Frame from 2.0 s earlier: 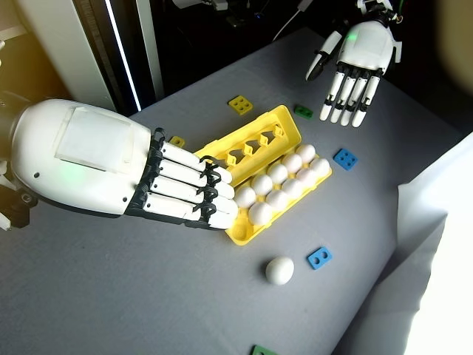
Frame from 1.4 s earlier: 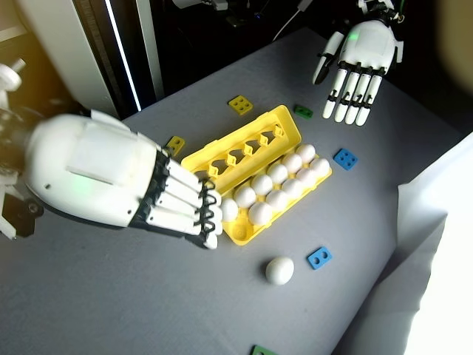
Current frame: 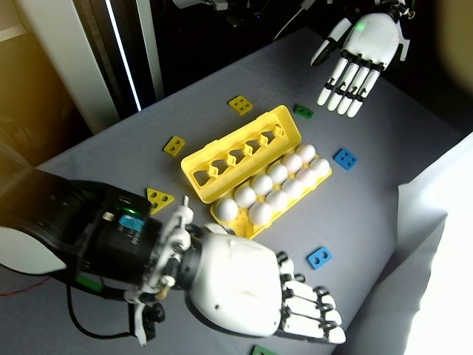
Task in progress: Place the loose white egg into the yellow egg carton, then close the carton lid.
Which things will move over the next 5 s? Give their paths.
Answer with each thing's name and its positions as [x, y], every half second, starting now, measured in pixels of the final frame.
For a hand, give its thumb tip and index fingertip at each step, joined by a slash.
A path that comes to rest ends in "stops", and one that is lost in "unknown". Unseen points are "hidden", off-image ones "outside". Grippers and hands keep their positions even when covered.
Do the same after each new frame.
left robot hand: [248, 254]/[296, 280] [265, 263]/[306, 278] [265, 259]/[303, 271] [268, 263]/[300, 274] [270, 262]/[300, 272] [268, 262]/[295, 273] stops
right robot hand: [312, 65]/[320, 104] [299, 52]/[296, 90] [296, 53]/[290, 92] [298, 56]/[293, 96] [296, 56]/[292, 97] [295, 56]/[289, 96] stops

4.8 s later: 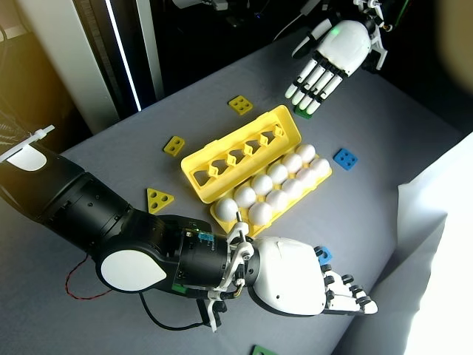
left robot hand: [271, 261]/[293, 273] [271, 261]/[293, 273] [271, 261]/[293, 273] [269, 256]/[292, 268] [262, 237]/[287, 249] [250, 229]/[273, 242] [237, 221]/[259, 235] [234, 216]/[254, 231] [236, 214]/[256, 229] [236, 213]/[258, 228] [237, 203]/[268, 225]

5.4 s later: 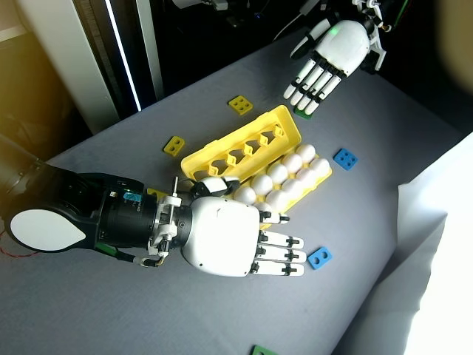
yellow egg carton lid: [241, 153] [241, 153] [241, 153] [241, 153] [248, 160] [261, 173] [273, 185] stops
left robot hand: [239, 183]/[287, 220] [224, 159]/[295, 219] [187, 130]/[267, 196] [164, 122]/[240, 203] [155, 127]/[228, 220] [147, 131]/[221, 222] [140, 135]/[213, 224] [144, 131]/[219, 217] [142, 132]/[216, 217] [144, 128]/[218, 214] [146, 130]/[219, 213]
right robot hand: [291, 57]/[285, 97] [289, 57]/[283, 97] [280, 58]/[272, 97] [269, 63]/[261, 102] [269, 70]/[263, 109] [275, 77]/[272, 117] [282, 84]/[282, 126] [287, 94]/[288, 134] [298, 75]/[300, 115] [303, 37]/[305, 75] [299, 38]/[301, 78]

